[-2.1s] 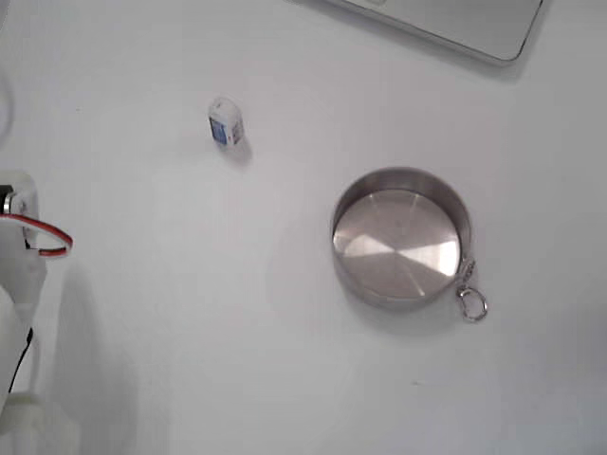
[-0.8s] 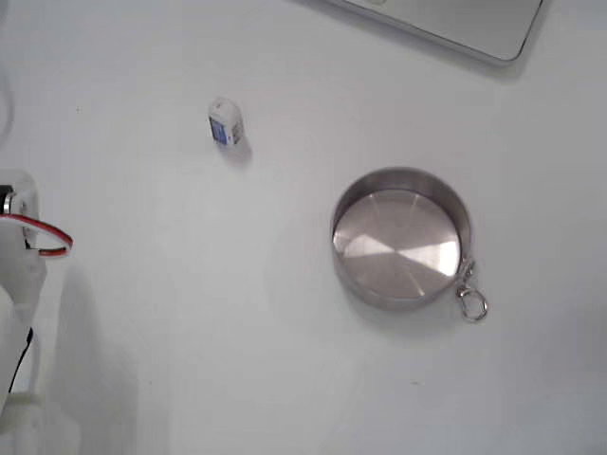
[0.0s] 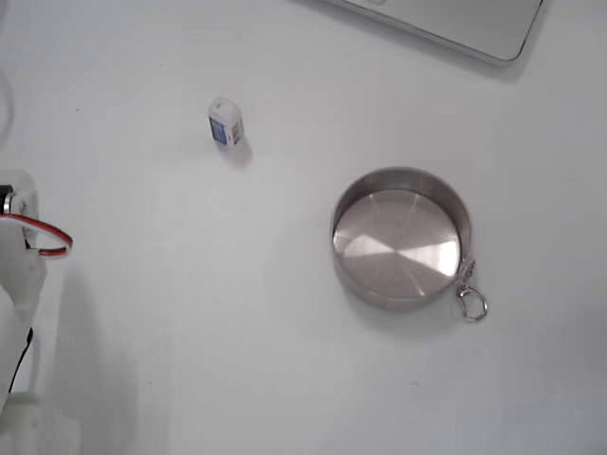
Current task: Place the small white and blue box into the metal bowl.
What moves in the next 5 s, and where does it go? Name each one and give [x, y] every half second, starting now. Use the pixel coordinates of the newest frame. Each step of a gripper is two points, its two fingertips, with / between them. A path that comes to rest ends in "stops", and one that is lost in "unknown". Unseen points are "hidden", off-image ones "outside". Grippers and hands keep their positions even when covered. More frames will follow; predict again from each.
white robot gripper: [17, 176]/[23, 177] [17, 176]/[23, 177] [17, 176]/[23, 177] [18, 176]/[24, 177] [28, 156]/[34, 157] [67, 59]/[74, 61] [111, 62]/[119, 64] [151, 96]/[177, 102] [171, 106]/[228, 121] [184, 151]/[239, 165] [190, 144]/[244, 156]

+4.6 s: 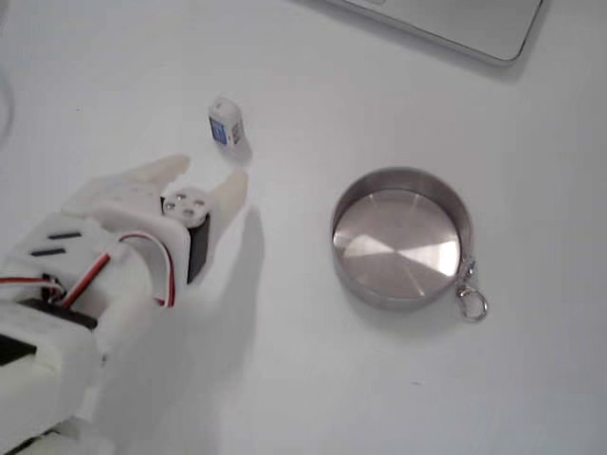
small white and blue box: [226, 123] [226, 123] [226, 123] [226, 123] [226, 123] [226, 123] [226, 123] [230, 125] [230, 125] [225, 122] [250, 137]
white robot gripper: [187, 160]/[241, 173] [191, 140]/[244, 152] [194, 125]/[248, 137] [190, 119]/[244, 130] [191, 115]/[244, 125] [198, 111]/[251, 121] [205, 101]/[259, 113] [215, 101]/[269, 114] [215, 106]/[264, 117] [210, 109]/[251, 117] [234, 124]/[273, 134]

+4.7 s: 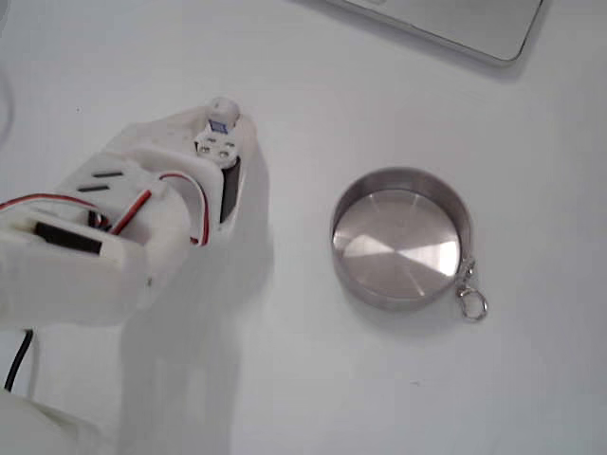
small white and blue box: [223, 121] [268, 147] [313, 173] [358, 199] [368, 220] [407, 277] [397, 277] stops
white robot gripper: [208, 110]/[246, 117] [252, 134]/[292, 145] [296, 157]/[338, 173] [340, 181]/[384, 202] [370, 191]/[402, 219] [353, 176]/[396, 203] [220, 53]/[228, 56] [63, 22]/[69, 24] [6, 75]/[13, 78] [15, 146]/[22, 147] [21, 172]/[27, 173]

